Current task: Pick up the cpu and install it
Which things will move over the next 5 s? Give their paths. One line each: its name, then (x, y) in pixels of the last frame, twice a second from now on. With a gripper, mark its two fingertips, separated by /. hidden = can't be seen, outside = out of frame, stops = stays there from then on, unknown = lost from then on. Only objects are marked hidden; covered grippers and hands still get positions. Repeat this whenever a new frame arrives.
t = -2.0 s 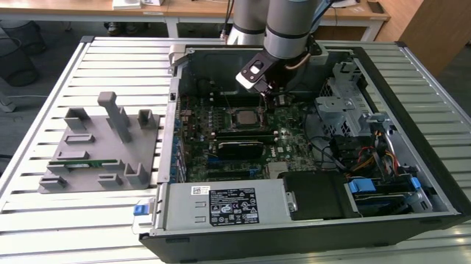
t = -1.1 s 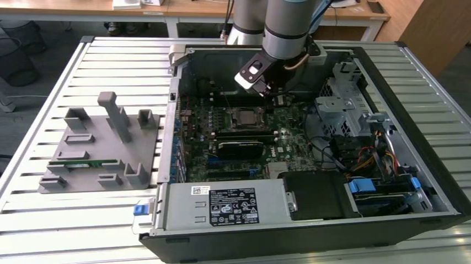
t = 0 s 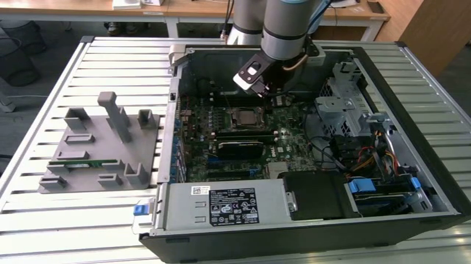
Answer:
metal CPU socket retention bracket: (260, 109) (259, 109) (259, 109) (258, 109) (256, 109) (254, 110) (252, 110) (250, 111) stops
gripper: (266, 115)/(266, 115) (266, 115)/(266, 115) (266, 116)/(266, 115) (264, 116)/(264, 116) (261, 116)/(261, 116) (258, 117)/(258, 117) (255, 117)/(255, 117) (252, 117)/(252, 117) (251, 117)/(251, 117) (248, 117)/(248, 117) (244, 117)/(244, 117)

